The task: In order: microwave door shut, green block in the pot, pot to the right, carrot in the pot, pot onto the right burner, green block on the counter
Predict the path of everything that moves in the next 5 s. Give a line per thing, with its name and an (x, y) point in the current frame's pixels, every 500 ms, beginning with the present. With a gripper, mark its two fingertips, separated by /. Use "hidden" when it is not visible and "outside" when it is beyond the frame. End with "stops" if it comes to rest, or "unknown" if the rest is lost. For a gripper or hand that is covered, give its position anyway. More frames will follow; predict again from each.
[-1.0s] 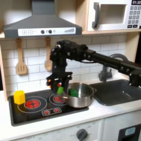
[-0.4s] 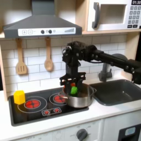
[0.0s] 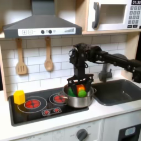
toy carrot: (81, 91) (84, 96) (89, 98) (90, 97) (91, 97) (91, 97) (90, 98) (91, 98) (91, 97) (85, 98) (78, 98)
green block: (73, 93) (74, 94) (78, 94) (80, 95) (81, 96) (80, 96) (80, 96) (80, 96) (81, 96) (75, 97) (69, 97)
steel pot: (78, 95) (80, 96) (84, 96) (85, 97) (87, 97) (86, 98) (86, 98) (86, 98) (86, 98) (80, 98) (74, 98)
gripper: (74, 93)/(84, 91) (76, 98)/(88, 95) (82, 99)/(93, 96) (88, 97)/(99, 94) (88, 94)/(99, 91) (84, 96)/(95, 93) (78, 95)/(88, 92) (75, 95)/(85, 93) (74, 99)/(84, 96) (72, 100)/(77, 99) (63, 99)/(68, 98)

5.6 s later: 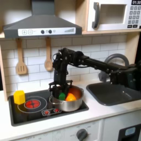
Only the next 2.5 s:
toy carrot: (71, 98) (68, 99) (66, 98) (67, 98) (67, 98) (66, 98)
green block: (61, 97) (62, 93) (71, 86) (84, 81) (91, 87) (93, 91)
gripper: (56, 99)/(61, 98) (57, 93)/(62, 91) (66, 85)/(72, 84) (79, 80)/(85, 79) (89, 86)/(95, 85) (89, 92)/(94, 91)

